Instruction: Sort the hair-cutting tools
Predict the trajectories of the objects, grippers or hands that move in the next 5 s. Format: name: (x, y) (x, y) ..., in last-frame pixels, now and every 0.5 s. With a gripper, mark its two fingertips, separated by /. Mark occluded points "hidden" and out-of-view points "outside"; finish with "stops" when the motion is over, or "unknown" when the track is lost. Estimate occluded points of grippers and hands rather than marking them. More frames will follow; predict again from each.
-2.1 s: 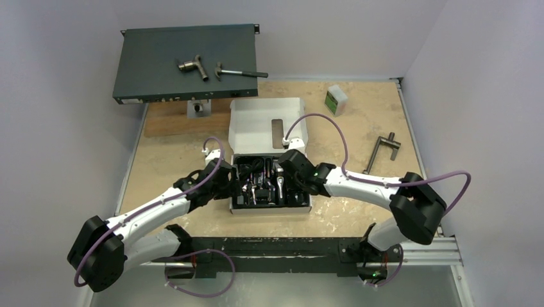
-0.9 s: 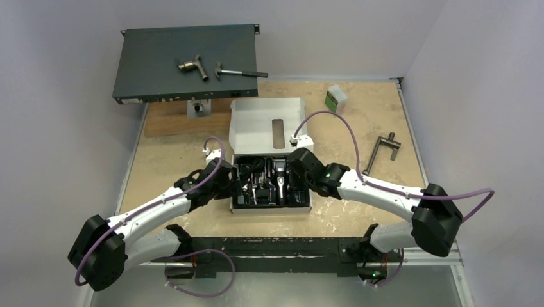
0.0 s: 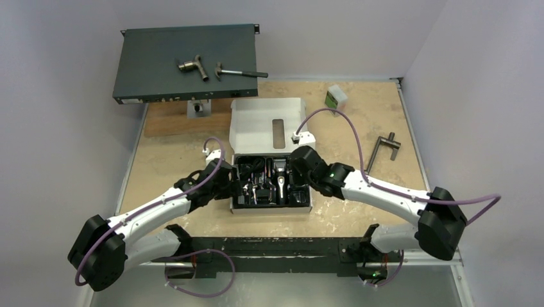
open white box with hair clipper kit: (269, 157) (270, 157) (270, 157) (269, 157) (264, 160) (257, 165) (257, 165) (255, 165) (251, 163) (244, 159) (251, 159)
robot's left gripper: (220, 191)/(241, 188) (220, 191)/(241, 188) (220, 191)/(241, 188) (218, 193)/(239, 189) (210, 201)/(231, 195) (201, 210)/(223, 201) (196, 209)/(219, 198) (201, 208)/(223, 197) stops
robot's right gripper: (294, 172)/(295, 172) (293, 179)/(295, 179) (295, 166)/(307, 165) (306, 160)/(318, 162) (297, 167)/(307, 169) (289, 175)/(301, 176) (298, 140)/(310, 144) (283, 131)/(295, 136) (268, 138)/(279, 141) (257, 139)/(268, 137) (272, 142)/(278, 142)

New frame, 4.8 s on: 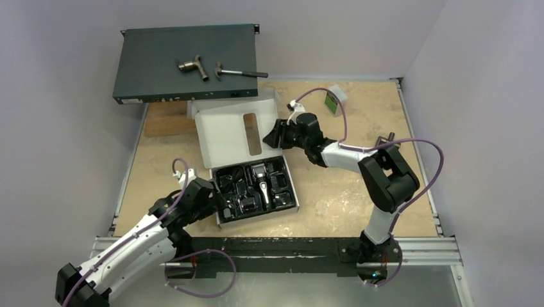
open white box with hair clipper kit: (245, 159) (263, 160) (274, 161) (288, 162) (288, 170) (280, 173) (263, 170) (237, 164) (228, 162) (227, 163) (229, 159)
robot's left gripper: (202, 212)/(224, 202) (207, 206)/(230, 198) (212, 203)/(234, 195) (224, 196)/(246, 189) (226, 198)/(247, 191) (214, 203)/(236, 194) (202, 210)/(222, 196) (187, 216)/(204, 197) (187, 213)/(199, 192) (187, 214)/(200, 193) (188, 213)/(205, 195)
robot's right gripper: (264, 140)/(272, 139) (287, 149)/(294, 149) (301, 159)/(307, 159) (318, 165)/(323, 166) (321, 176)/(325, 176) (310, 176)/(312, 176) (292, 168)/(294, 167) (267, 154)/(269, 152) (251, 150)/(258, 145) (258, 151)/(272, 143) (281, 150)/(296, 146)

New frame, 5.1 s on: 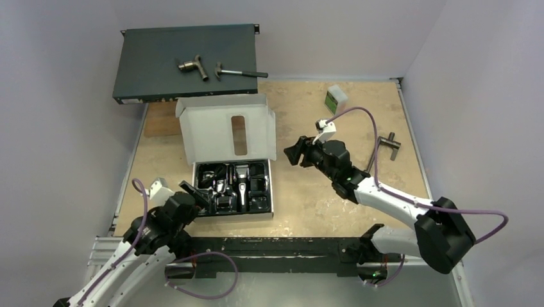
open white box with hair clipper kit: (230, 158) (223, 158) (215, 159) stops
small black comb attachment: hidden hidden (265, 114) (265, 114) (265, 114) (265, 114) (265, 114) (266, 115) (273, 123) (295, 148) (305, 174)
robot's left gripper: (188, 213)/(206, 195) (184, 201)/(199, 184) (157, 205)/(174, 187) (162, 204)/(180, 186) (169, 205)/(187, 187) (171, 206)/(189, 188) (171, 206)/(189, 188) (171, 206)/(189, 188) (171, 205)/(189, 187) (186, 204)/(204, 187) (195, 202)/(212, 186)
robot's right gripper: (285, 149)/(298, 148) (282, 168)/(284, 168) (262, 182)/(263, 181) (270, 164)/(278, 164) (261, 120)/(281, 122) (257, 110)/(276, 113) (260, 112)/(277, 113) (263, 111)/(272, 111) (274, 118)/(283, 119) (296, 145)/(306, 146) (303, 168)/(319, 170)

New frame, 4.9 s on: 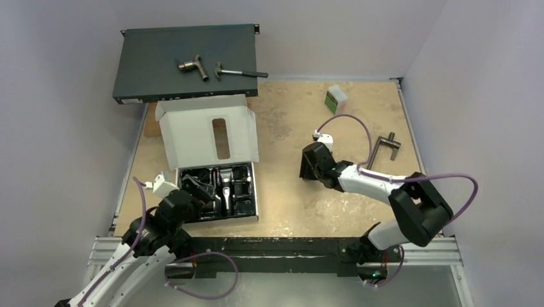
small black comb attachment: (305, 174) (305, 176) (305, 176) (307, 179) (294, 175) hidden hidden hidden hidden hidden hidden
robot's left gripper: (195, 203)/(212, 187) (196, 201)/(214, 186) (197, 202)/(214, 187) (195, 203)/(213, 187) (189, 203)/(207, 187) (182, 204)/(199, 188) (181, 204)/(196, 187) (179, 204)/(192, 185) stops
robot's right gripper: (303, 169)/(316, 170) (302, 173)/(322, 174) (303, 174)/(323, 176) (306, 176)/(318, 177) (295, 169)/(307, 165) (268, 192)/(272, 178) (244, 199)/(243, 185) (240, 212)/(236, 200) (239, 213)/(235, 201) (240, 209)/(237, 197) (241, 208)/(239, 196)

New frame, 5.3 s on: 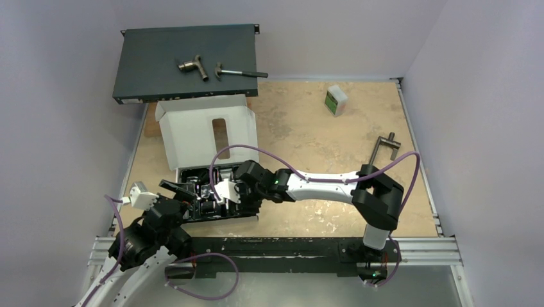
robot's left gripper: (179, 204)/(192, 185) (179, 204)/(192, 185) (179, 204)/(192, 185) (179, 204)/(192, 185) (179, 204)/(192, 185) (179, 205)/(193, 185) (179, 205)/(193, 185) (183, 205)/(198, 186) (222, 196)/(237, 189) (233, 190)/(239, 187) (231, 185)/(239, 182)
robot's right gripper: (242, 209)/(241, 196) (242, 209)/(241, 196) (243, 208)/(241, 194) (243, 210)/(241, 186) (231, 189)/(232, 188) (239, 201)/(239, 200) (240, 202)/(241, 201) (231, 184)/(240, 176) (259, 181)/(270, 176) (265, 186)/(274, 182) (266, 186)/(275, 181)

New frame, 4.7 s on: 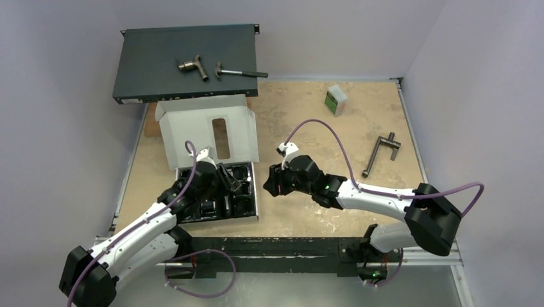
robot's right gripper: (264, 185)/(274, 180) (266, 185)/(275, 181) (265, 186)/(274, 181) (265, 185)/(275, 181) (265, 186)/(275, 181) (258, 189)/(272, 173) (250, 212)/(255, 181) (244, 209)/(248, 179) (235, 202)/(241, 173) (234, 200)/(238, 178) (235, 195)/(238, 181)

